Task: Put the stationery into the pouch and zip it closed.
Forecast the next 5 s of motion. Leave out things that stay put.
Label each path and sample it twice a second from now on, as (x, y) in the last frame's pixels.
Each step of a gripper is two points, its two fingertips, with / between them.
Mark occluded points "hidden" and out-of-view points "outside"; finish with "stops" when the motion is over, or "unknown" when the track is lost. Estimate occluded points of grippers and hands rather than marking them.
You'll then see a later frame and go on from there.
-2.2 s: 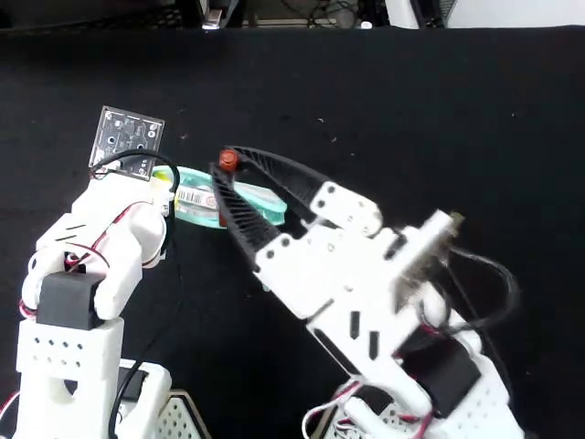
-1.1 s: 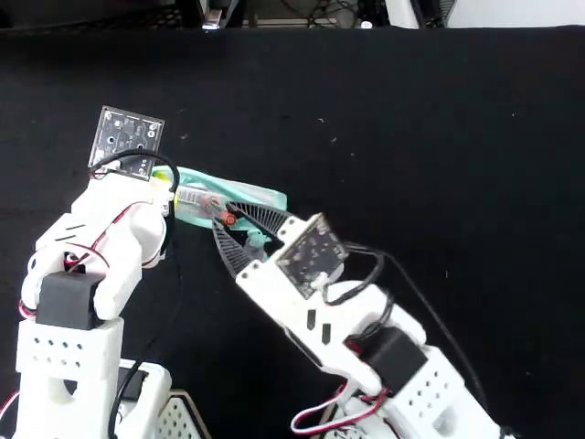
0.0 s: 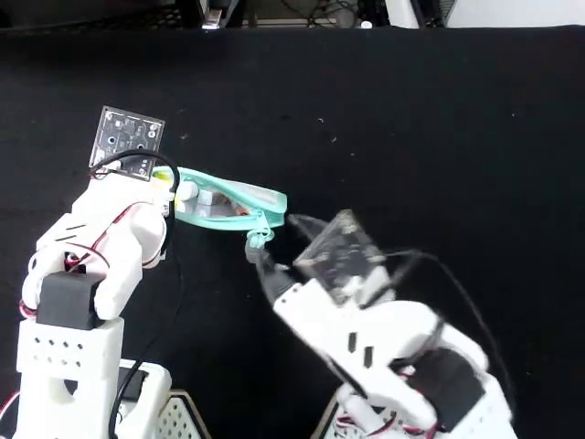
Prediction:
translucent teal zipper pouch: (223, 199) (223, 199) (221, 189) (226, 191) (233, 202) (242, 219) (252, 214) (255, 174) (249, 169) (248, 189) (244, 209)
orange-red pen: (240, 209) (240, 209) (240, 192) (250, 198) (261, 200) (272, 199) (277, 200) (291, 191) (275, 198) (259, 216) (255, 235)
left gripper: (157, 171)/(165, 176) (157, 171)/(165, 176) (156, 170)/(164, 175) (160, 169)/(168, 173) (140, 169)/(160, 168) (103, 169)/(146, 161) (121, 168)/(169, 163) (139, 166)/(185, 164) (147, 166)/(192, 166) (154, 165)/(200, 166) (135, 152)/(177, 147)
right gripper: (252, 252)/(288, 217) (213, 270)/(258, 240) (279, 208)/(294, 197) (303, 212)/(316, 198) (315, 215)/(328, 198) (318, 217)/(333, 198) (324, 203)/(340, 186) (318, 148)/(332, 134) (271, 131)/(285, 119) (243, 142)/(258, 128) (225, 168)/(239, 154)

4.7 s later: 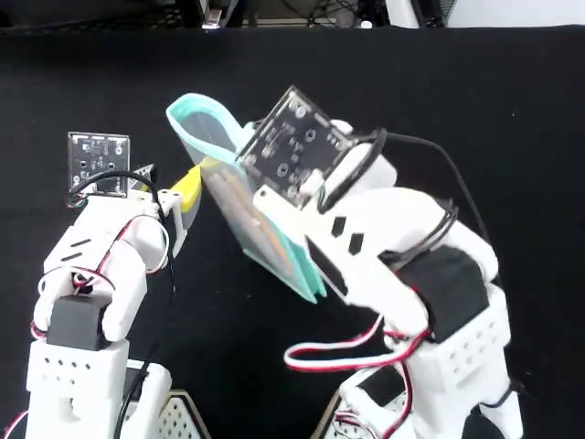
translucent teal zipper pouch: (250, 196) (244, 209) (240, 196) (227, 181) (212, 192) (231, 190) (232, 191) (221, 193) (219, 190) (197, 184) (193, 183)
orange-red pen: (259, 222) (255, 236) (251, 224) (242, 205) (239, 209) (260, 217) (260, 219) (249, 217) (251, 217) (233, 211) (222, 207)
left gripper: (154, 165)/(200, 165) (134, 149)/(176, 144) (135, 153)/(179, 148) (156, 171)/(206, 173) (198, 189)/(258, 204) (178, 177)/(237, 186) (189, 177)/(246, 187) (209, 184)/(266, 197) (191, 176)/(249, 186) (198, 175)/(253, 191) (192, 168)/(244, 188)
right gripper: (242, 143)/(257, 127) (225, 165)/(239, 151) (226, 146)/(240, 133) (227, 124)/(241, 112) (227, 124)/(241, 112) (235, 131)/(250, 118) (237, 132)/(251, 119) (232, 127)/(246, 115) (226, 127)/(240, 115) (210, 126)/(225, 113) (199, 137)/(214, 123)

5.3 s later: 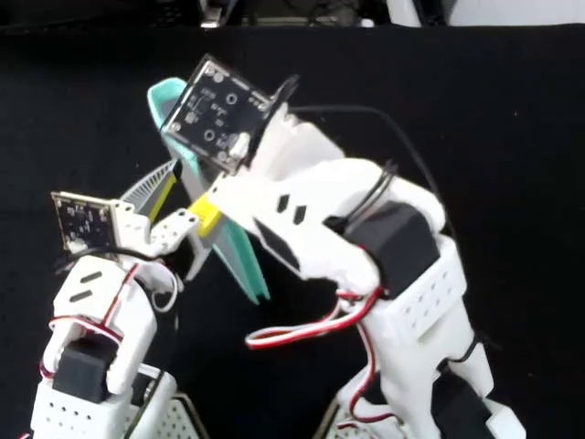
translucent teal zipper pouch: (208, 187) (196, 198) (206, 202) (216, 207) (235, 202) (244, 200) stops
left gripper: (177, 159)/(225, 181) (180, 160)/(192, 161) (193, 173)/(206, 176) (207, 185)/(221, 192) (220, 196)/(233, 204) stops
right gripper: (197, 154)/(211, 139) (206, 146)/(220, 134) (224, 156)/(239, 143) (243, 165)/(258, 153) (276, 170)/(290, 157) (318, 156)/(331, 141) (301, 178)/(320, 159) (274, 187)/(305, 152) (258, 189)/(298, 144) (260, 187)/(296, 148) (266, 180)/(293, 154)

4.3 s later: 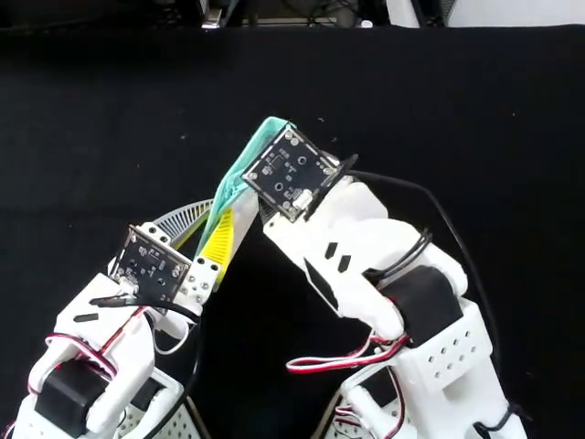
right gripper: (258, 189)/(298, 146) (264, 183)/(294, 152) (270, 176)/(290, 157) (269, 181)/(293, 158) (263, 192)/(297, 158) (255, 199)/(292, 160) (250, 203)/(277, 174) (256, 182)/(272, 167) (269, 147)/(282, 135) (271, 149)/(284, 136) (268, 162)/(282, 149)

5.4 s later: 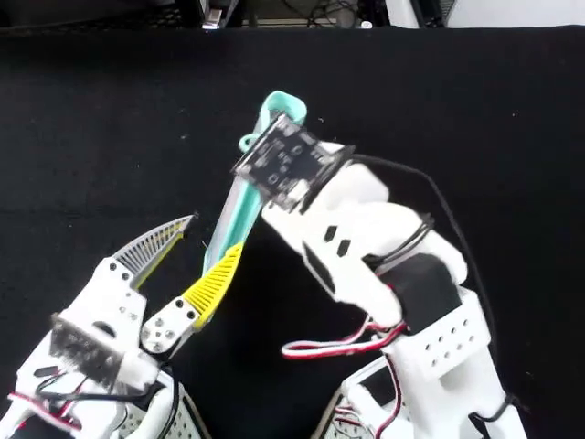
translucent teal zipper pouch: (247, 198) (239, 227) (222, 215) (217, 217) (222, 219) (205, 212) (195, 206) (204, 208) (205, 204) (229, 210) (260, 219)
orange-red pen: hidden hidden (231, 247) (231, 250) (234, 240) (219, 231) (208, 222) (216, 223) (222, 220) (235, 230) (249, 243)
left gripper: (197, 215)/(243, 242) (220, 225)/(263, 262) (210, 201)/(253, 242) (205, 202)/(246, 247) (204, 208)/(244, 245) (182, 197)/(226, 234) (176, 197)/(222, 232) (187, 201)/(233, 230) (183, 187)/(238, 221) (184, 187)/(240, 224) (186, 190)/(241, 230)
right gripper: (256, 181)/(271, 166) (235, 214)/(250, 191) (231, 219)/(247, 198) (224, 227)/(241, 204) (233, 229)/(243, 205) (215, 228)/(227, 206) (200, 204)/(214, 182) (215, 193)/(229, 174) (226, 198)/(241, 178) (230, 205)/(245, 183) (232, 212)/(247, 190)

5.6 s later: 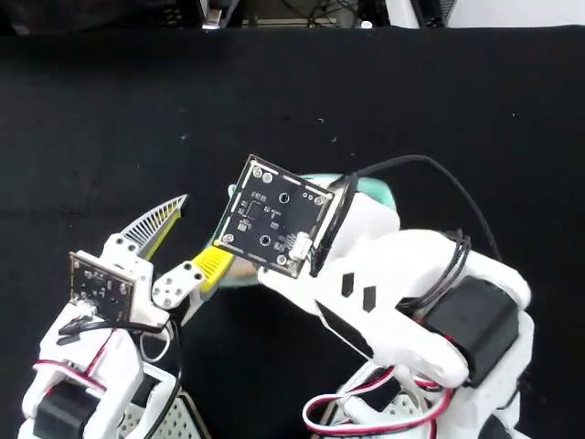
translucent teal zipper pouch: (297, 230) (259, 232) (256, 231) (251, 229) (247, 230) stops
orange-red pen: (267, 259) (272, 284) (267, 282) (261, 278) (257, 271) (254, 264) stops
left gripper: (188, 194)/(241, 237) (192, 203)/(244, 239) (205, 193)/(243, 229) (206, 194)/(230, 220) (206, 198)/(228, 215) (206, 201)/(225, 210) stops
right gripper: (235, 220)/(250, 198) (219, 207)/(234, 186) (214, 212)/(229, 191) (222, 204)/(236, 184) (244, 185)/(256, 168) (265, 166)/(276, 152) (257, 178)/(279, 144) (240, 198)/(278, 137) (239, 200)/(268, 156) (238, 203)/(259, 174) (237, 205)/(253, 186)

